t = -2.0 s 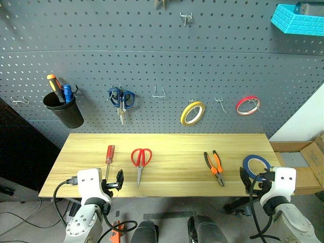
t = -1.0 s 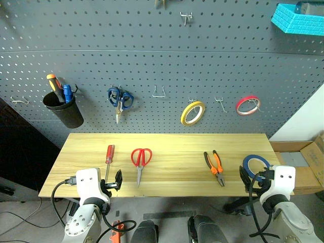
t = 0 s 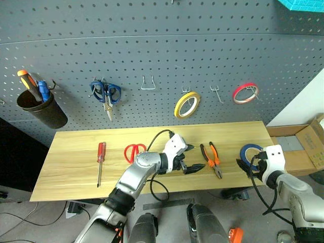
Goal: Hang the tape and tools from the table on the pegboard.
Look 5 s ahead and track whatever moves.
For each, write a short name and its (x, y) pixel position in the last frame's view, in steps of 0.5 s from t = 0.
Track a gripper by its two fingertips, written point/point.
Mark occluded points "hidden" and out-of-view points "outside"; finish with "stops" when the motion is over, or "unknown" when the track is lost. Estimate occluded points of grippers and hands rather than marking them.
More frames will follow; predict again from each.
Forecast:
blue tape roll: (253, 157) (254, 151) (254, 148) (253, 148) (245, 140) (223, 121) (215, 115) (213, 112) (208, 108) (208, 105) (208, 103)
orange and black pliers: (212, 160) (213, 155) (214, 153) (214, 153) (214, 156) (208, 161) (209, 162) (209, 162) (209, 161) (210, 160) (211, 158)
red-handled screwdriver: (101, 161) (96, 158) (95, 157) (95, 157) (101, 160) (99, 168) (100, 168) (100, 168) (100, 167) stops
left gripper: (195, 147)/(206, 165) (217, 146)/(224, 168) (221, 142)/(227, 163) (220, 142)/(226, 164) (195, 146)/(207, 168) (181, 129)/(197, 146) (180, 125)/(196, 141) (181, 123)/(197, 138) (177, 130)/(193, 145) (169, 142)/(184, 157) (162, 154)/(176, 170)
right gripper: (236, 159)/(257, 155) (235, 153)/(254, 147) (238, 151)/(255, 143) (246, 153)/(251, 150) (230, 152)/(235, 148) (209, 135)/(214, 130) (204, 130)/(210, 124) (204, 127)/(209, 120) (202, 131)/(211, 121) (200, 138)/(212, 132) (198, 145)/(213, 142)

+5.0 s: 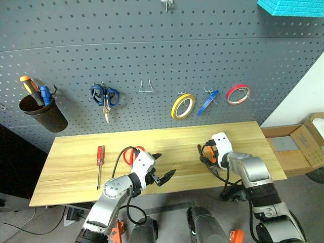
blue tape roll: (208, 103) (211, 100) (213, 97) (214, 97) (216, 97) (223, 97) (225, 96) (226, 96) (228, 97) (228, 97) (226, 96)
orange and black pliers: (211, 158) (211, 155) (211, 153) (208, 152) (166, 112) (147, 61) (152, 53) (158, 48) (163, 47) (165, 47) (163, 50)
red-handled scissors: (134, 161) (133, 159) (132, 158) (132, 158) (134, 157) (137, 155) (137, 154) (137, 153) (139, 153) stops
red-handled screwdriver: (100, 165) (98, 163) (97, 161) (97, 161) (98, 160) (101, 158) (101, 157) (101, 156) (104, 155) stops
left gripper: (162, 154)/(176, 170) (161, 155)/(176, 171) (162, 153)/(177, 169) (163, 154)/(178, 170) (144, 146)/(166, 158) (130, 122)/(154, 131) (132, 112)/(155, 121) (131, 105)/(153, 114) (128, 106)/(150, 114) (127, 105)/(149, 114) (125, 104)/(148, 113)
right gripper: (198, 145)/(213, 142) (197, 144)/(211, 139) (197, 143)/(209, 138) (195, 143)/(204, 138) (155, 112)/(171, 101) (134, 59)/(156, 49) (138, 47)/(163, 40) (143, 38)/(169, 34) (150, 36)/(176, 34) (152, 35)/(178, 34) (148, 42)/(175, 39)

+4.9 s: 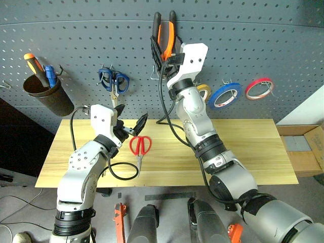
blue tape roll: (225, 96) (228, 96) (231, 97) (229, 96) (226, 96) (222, 96) (220, 95) (222, 95) (220, 94) (218, 94) (221, 95)
orange and black pliers: (165, 48) (154, 60) (159, 67) (157, 68) (155, 68) (153, 69) (150, 69) (151, 68) (147, 69) (146, 69) (150, 68)
red-handled scissors: (140, 151) (140, 151) (140, 151) (141, 150) (142, 149) (144, 147) (143, 146) (142, 146) (140, 146) (139, 146) (129, 158)
left gripper: (125, 104)/(148, 113) (125, 103)/(147, 112) (124, 103)/(147, 112) (122, 125)/(146, 131) (119, 147)/(144, 150) (119, 162)/(145, 164) (117, 164)/(143, 166) (120, 158)/(145, 160) (124, 153)/(148, 156) (132, 154)/(140, 155) (123, 168)/(127, 169)
right gripper: (151, 37)/(177, 36) (136, 62)/(166, 53) (157, 80)/(181, 66) (162, 109)/(176, 111) (166, 138)/(171, 156) (171, 162)/(169, 193) (172, 156)/(170, 185) (173, 153)/(171, 181) (173, 151)/(171, 179) (173, 151)/(171, 179) (178, 145)/(174, 174)

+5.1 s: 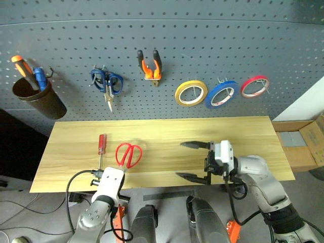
blue tape roll: (222, 95) (228, 101) (227, 105) (226, 105) (226, 105) (223, 102) (223, 98) (225, 93) (227, 94) (233, 97) (232, 98)
orange and black pliers: (151, 68) (164, 73) (165, 78) (164, 78) (163, 78) (158, 75) (155, 71) (152, 65) (155, 64) (165, 65) (165, 67)
red-handled scissors: (126, 161) (101, 112) (108, 103) (115, 101) (120, 100) (115, 96) (108, 92) (105, 87) (108, 86) (119, 85) (119, 85)
red-handled screwdriver: (101, 154) (109, 152) (111, 154) (110, 154) (110, 154) (107, 154) (104, 154) (100, 153) (93, 148) (82, 117) (43, 42)
left gripper: (120, 171)/(124, 172) (95, 129)/(99, 130) (103, 117)/(108, 118) (111, 114)/(115, 115) (117, 112)/(121, 113) (95, 134)/(112, 135) (83, 143)/(108, 144) (87, 143)/(107, 143) (90, 142)/(96, 142) (77, 115)/(87, 115) (32, 35)/(48, 37)
right gripper: (180, 144)/(175, 173) (184, 110)/(171, 135) (181, 99)/(167, 125) (182, 100)/(168, 125) (182, 101)/(168, 126) (163, 120)/(153, 146) (150, 129)/(141, 154) (152, 129)/(143, 153) (152, 126)/(142, 150) (155, 107)/(141, 132) (141, 76)/(121, 99)

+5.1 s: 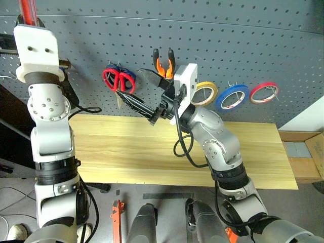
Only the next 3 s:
blue tape roll: (232, 98) (230, 98) (230, 98) (229, 98) (229, 98) (223, 101) (220, 105)
orange and black pliers: (165, 67) (163, 66) (162, 66) (162, 67) (161, 68) (159, 72) (160, 78)
red-handled scissors: (119, 86) (116, 85) (117, 85) (116, 86) (116, 86) (116, 91) (119, 96)
red-handled screwdriver: (33, 24) (37, 41) (45, 65) (48, 69) (57, 73) (62, 79) (68, 85)
left gripper: (21, 16)/(38, 19) (29, 32)/(43, 32) (36, 63)/(53, 62) (23, 67)/(55, 63) (31, 70)/(72, 68) (93, 121)/(126, 122) (113, 145)/(140, 145)
right gripper: (138, 69)/(116, 91) (141, 70)/(120, 91) (144, 73)/(123, 94) (149, 76)/(128, 97) (178, 90)/(159, 111) (216, 124)/(195, 135) (237, 142)/(214, 144)

